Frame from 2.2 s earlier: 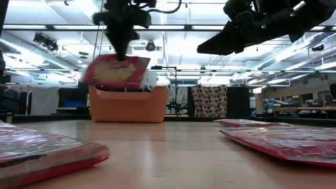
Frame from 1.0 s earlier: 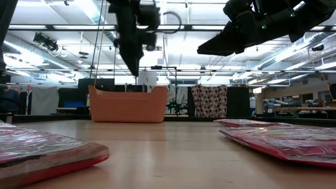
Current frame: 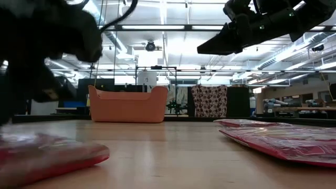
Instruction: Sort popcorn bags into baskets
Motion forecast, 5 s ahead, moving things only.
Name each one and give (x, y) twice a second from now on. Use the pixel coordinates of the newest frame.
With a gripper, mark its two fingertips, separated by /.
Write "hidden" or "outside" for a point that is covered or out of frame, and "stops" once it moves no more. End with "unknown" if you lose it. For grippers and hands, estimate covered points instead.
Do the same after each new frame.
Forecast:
red popcorn bag: (41, 156) (99, 125) (109, 123) (109, 122) (105, 117) (122, 68) (123, 86) (124, 97) hidden hidden hidden
robot's left gripper: outside (111, 113)/(109, 118) (114, 108)/(109, 117) (109, 118)/(103, 130) (105, 115)/(105, 115) (121, 61)/(121, 61) (125, 83)/(125, 83) (134, 83)/(132, 89) (82, 85)/(74, 74) outside (78, 104)/(76, 107)

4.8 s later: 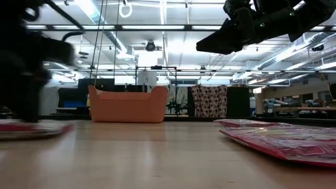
red popcorn bag: (30, 129) (90, 124) (90, 124) (90, 124) (121, 96) (131, 73) (122, 91) hidden hidden hidden hidden
robot's left gripper: (34, 124)/(28, 126) (92, 95)/(83, 102) (77, 116)/(63, 125) (80, 120)/(71, 126) (108, 87)/(108, 87) (125, 58)/(125, 58) (115, 83)/(115, 86) (147, 75)/(147, 78) (156, 71)/(155, 73) (157, 69)/(155, 70) (152, 69)/(148, 69)
robot's right gripper: (196, 46)/(196, 49) (196, 46)/(196, 49) (196, 46)/(196, 49) (196, 45)/(196, 49) (196, 46)/(196, 49) (196, 45)/(195, 48) (202, 63)/(202, 65) (243, 99)/(240, 97) (261, 121)/(254, 111) (267, 133)/(260, 125) (262, 129)/(262, 128)

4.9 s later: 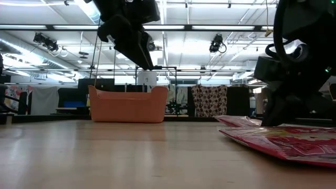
red popcorn bag: (249, 123) (249, 123) (250, 124) (250, 124) (247, 124) (224, 119) (203, 100) (183, 79) (163, 57) (156, 49) (150, 51)
robot's left gripper: (153, 69)/(149, 70) (150, 70)/(145, 70) (158, 101)/(154, 104) (157, 105)/(152, 108) (149, 107)/(144, 111) (155, 99)/(148, 104) (158, 71)/(154, 74) (164, 66)/(161, 69) (157, 58)/(157, 58) (146, 46)/(146, 47) (149, 49)/(149, 50)
robot's right gripper: (265, 132)/(265, 131) (243, 109)/(243, 109) (245, 97)/(245, 97) (275, 121)/(263, 112) (263, 130)/(252, 122) (248, 125)/(247, 125) (214, 95)/(214, 95) (195, 73)/(195, 73) (178, 42)/(178, 44) (206, 13)/(205, 17) (216, 20)/(215, 24)

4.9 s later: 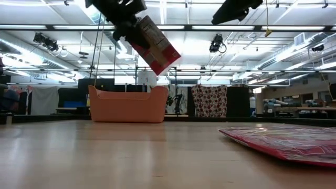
red popcorn bag: (154, 46) (134, 71) (126, 79) (118, 87) (113, 92) stops
red popcorn bag: (291, 143) (291, 143) (291, 143) (291, 143) (271, 139) (220, 130) (189, 125) (186, 124) (186, 123) (188, 118) (182, 83)
robot's left gripper: (151, 47)/(150, 47) (133, 71)/(133, 72) (121, 85)/(119, 89) (121, 82)/(117, 90) (140, 64)/(138, 67) (141, 57)/(135, 55) (142, 65)/(133, 63) (141, 76)/(135, 79) (142, 58)/(136, 60) (132, 41)/(122, 42) (128, 26)/(121, 24)
robot's right gripper: (214, 20)/(212, 24) (223, 9)/(222, 15) (232, 32)/(232, 37) (249, 47)/(246, 53) (283, 95)/(273, 97) (222, 131)/(217, 126) (178, 80)/(179, 77) (194, 118)/(192, 111) (190, 130)/(189, 121) (190, 126)/(190, 125) (185, 67)/(185, 66)

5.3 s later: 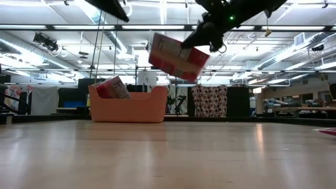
red popcorn bag: (177, 57) (149, 56) (133, 88) (131, 97) stops
red popcorn bag: (330, 131) (330, 131) (330, 131) (330, 131) (330, 131) (330, 131) (313, 130) (229, 127) (204, 125) (199, 125) (198, 125)
robot's left gripper: (128, 22)/(124, 20) (141, 5)/outside (137, 12)/(137, 8) (131, 20)/(130, 17) (110, 38)/(107, 37) (113, 37)/(112, 37) (116, 36)/(115, 36) (121, 33)/(120, 32) stops
robot's right gripper: (181, 47)/(181, 47) (151, 48)/(151, 48) (134, 86)/(134, 84) (151, 70)/(150, 70) (202, 90)/(197, 90) outside/(316, 111) outside (220, 110)/(215, 105) (206, 102)/(199, 97) (231, 118)/(223, 108) (237, 127)/(222, 111)

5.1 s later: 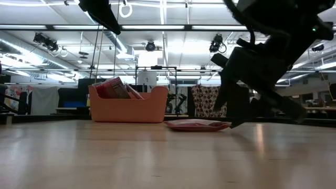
red popcorn bag: (197, 125) (183, 124) (174, 124) (167, 124) (159, 123) (160, 122) (160, 114) (150, 83) (145, 63) (136, 49) (135, 80)
robot's left gripper: (120, 34)/(120, 31) (120, 34)/(120, 31) (120, 34)/(120, 31) (120, 34)/(120, 31) (120, 34)/(120, 31) (120, 34)/(120, 31) (120, 34)/(119, 31) (110, 38)/(108, 35) (109, 32)/(107, 28) stops
robot's right gripper: (231, 127)/(215, 112) (196, 114)/(186, 100) (206, 121)/(195, 108) (189, 130)/(179, 118) (175, 123)/(171, 118) (178, 126)/(172, 118) (177, 124)/(177, 124) (164, 72)/(164, 72) (154, 56)/(154, 56) (147, 45)/(147, 45) (143, 80)/(144, 80)

